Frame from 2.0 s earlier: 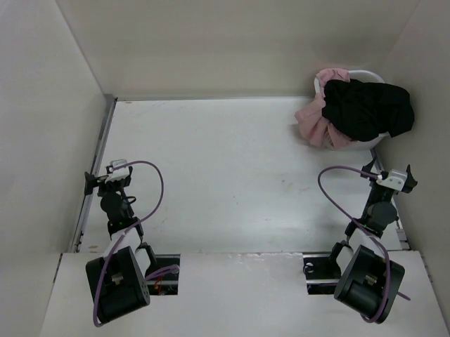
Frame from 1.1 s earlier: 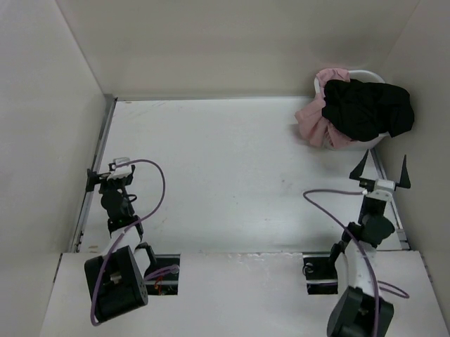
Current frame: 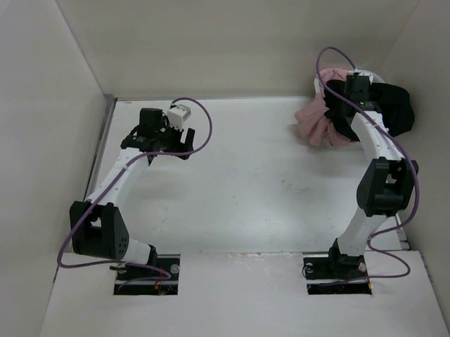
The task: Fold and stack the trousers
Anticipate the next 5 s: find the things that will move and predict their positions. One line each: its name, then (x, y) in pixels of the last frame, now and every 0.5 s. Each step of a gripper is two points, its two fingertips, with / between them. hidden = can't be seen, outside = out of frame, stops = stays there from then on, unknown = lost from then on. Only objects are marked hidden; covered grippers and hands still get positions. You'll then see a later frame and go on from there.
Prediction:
black trousers: (367, 108) (373, 104) (271, 81) (255, 154) (250, 171) (225, 160) (162, 129) (183, 161) (191, 168) (191, 165) (201, 164)
robot's left gripper: (175, 142)/(193, 151) (169, 142)/(188, 151) (124, 131)/(149, 133) (112, 130)/(138, 132) (159, 183)/(173, 199) (163, 195)/(165, 197) (87, 142)/(89, 142) (135, 112)/(147, 120) (154, 186)/(162, 203) (164, 214)/(167, 224) (138, 195)/(140, 196)
robot's right gripper: (342, 113)/(352, 116) (370, 86)/(370, 86) (271, 14)/(271, 14) (204, 148)/(226, 134) (262, 181)/(283, 187) (254, 187)/(254, 187) (159, 95)/(159, 95) (228, 161)/(241, 163) (245, 180)/(263, 186) (238, 189)/(238, 189) (282, 161)/(284, 162)

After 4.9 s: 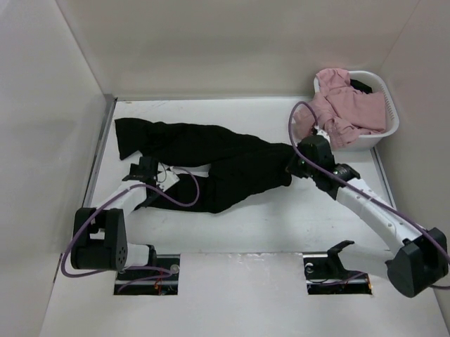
black trousers: (204, 164) (188, 162) (193, 163) (191, 163) (195, 136) (187, 116) (217, 161) (217, 171) (218, 171) (220, 171) (228, 179)
robot's left gripper: (140, 198)/(141, 200) (121, 187)/(123, 189) (120, 190)/(122, 193) (114, 192)/(115, 194) (99, 162)/(100, 164) (80, 137)/(81, 139) (98, 182)/(100, 184) (101, 198)/(108, 211) (104, 182)/(114, 195) (98, 181)/(109, 193) (97, 171)/(109, 184)
robot's right gripper: (283, 164)/(283, 164) (230, 175)/(248, 173) (246, 184)/(262, 189) (226, 170)/(235, 173) (248, 114)/(248, 114) (288, 122)/(288, 122) (305, 173)/(305, 173) (327, 189)/(335, 201) (288, 205)/(308, 219) (301, 208)/(301, 208) (323, 204)/(336, 227)

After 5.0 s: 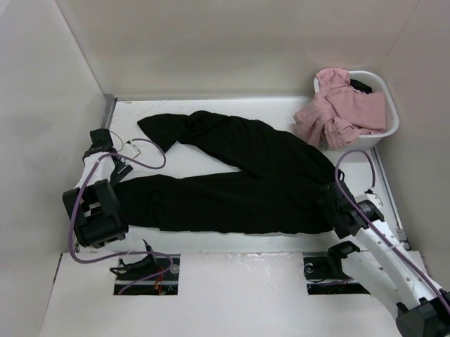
black trousers: (229, 180) (229, 180) (229, 180) (229, 180) (229, 181) (228, 183) (219, 186) (217, 186) (215, 187) (212, 180) (210, 177)
robot's left gripper: (96, 170)/(109, 183) (109, 194)/(118, 201) (108, 176)/(110, 177) (117, 142)/(131, 154) (168, 138)/(177, 151) (141, 146)/(142, 147) (104, 159)/(106, 160) (96, 160)/(98, 162) (95, 159)/(97, 161) (91, 147)/(93, 148) (85, 122)/(87, 123)
robot's right gripper: (323, 204)/(337, 226) (300, 194)/(322, 208) (285, 191)/(307, 203) (302, 177)/(322, 192) (316, 170)/(336, 185) (316, 163)/(334, 178) (288, 133)/(306, 147) (282, 144)/(300, 155) (276, 143)/(287, 159) (282, 150)/(282, 150) (309, 136)/(309, 136)

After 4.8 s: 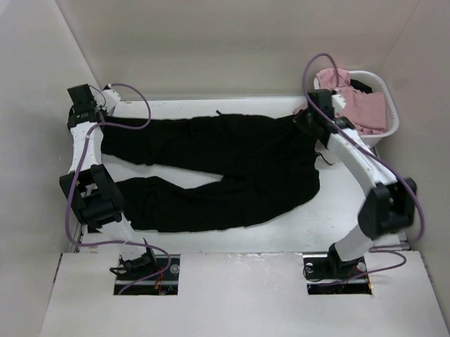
black trousers: (211, 170) (210, 185) (216, 195) (221, 200) (220, 200) (215, 189) (212, 165) (212, 158) (212, 158) (212, 158) (215, 164)
robot's left gripper: (82, 118)/(84, 119) (90, 177)/(91, 179) (83, 185)/(85, 187) (94, 220)/(100, 235) (114, 189)/(118, 209) (174, 196)/(170, 212) (164, 151)/(166, 167) (112, 157)/(121, 172) (103, 165)/(108, 172) (102, 164)/(103, 165) (84, 149)/(85, 150)
robot's right gripper: (298, 121)/(298, 121) (310, 177)/(310, 177) (326, 175)/(326, 175) (329, 187)/(335, 205) (272, 178)/(295, 186) (253, 193)/(275, 199) (256, 159)/(277, 167) (285, 157)/(305, 171) (299, 163)/(316, 179) (311, 177)/(311, 177) (325, 168)/(325, 168)

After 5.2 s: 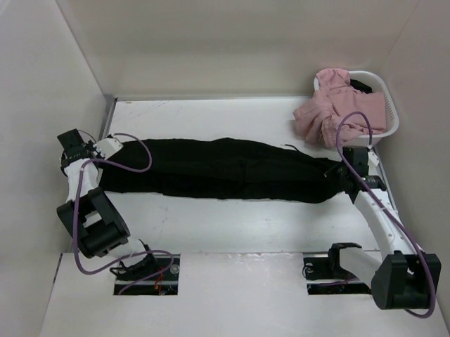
black trousers: (218, 170) (218, 171) (217, 170) (209, 170) (195, 171) (193, 171) (193, 172) (197, 172) (238, 164) (214, 181) (214, 181)
robot's left gripper: (82, 162)/(83, 163) (93, 187)/(100, 197) (74, 155)/(85, 169) (104, 158)/(113, 171) (106, 158)/(116, 171) (105, 158)/(115, 171) (102, 160)/(112, 172) (100, 157)/(112, 169) (116, 143)/(129, 157) (109, 150)/(123, 164) (150, 146)/(162, 157)
robot's right gripper: (329, 175)/(329, 175) (319, 189)/(331, 210) (319, 182)/(322, 189) (328, 167)/(329, 167) (222, 153)/(222, 153) (193, 192)/(214, 183) (259, 165)/(277, 176) (266, 168)/(268, 169) (247, 144)/(249, 144) (187, 191)/(208, 180) (242, 149)/(262, 153)

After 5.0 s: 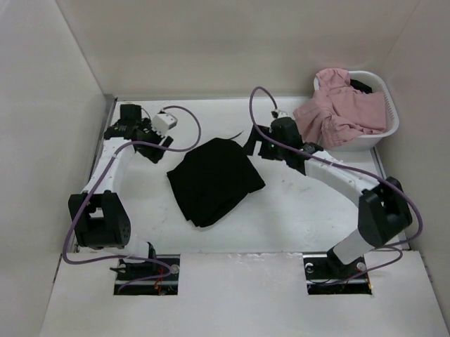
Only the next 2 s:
robot's left gripper: (150, 146)/(162, 157) (169, 166)/(180, 174) (178, 142)/(190, 151) (99, 114)/(124, 117) (98, 144)/(121, 143)
robot's right gripper: (242, 149)/(262, 153) (250, 193)/(251, 193) (253, 184)/(269, 192) (308, 148)/(331, 159) (325, 156)/(349, 167)

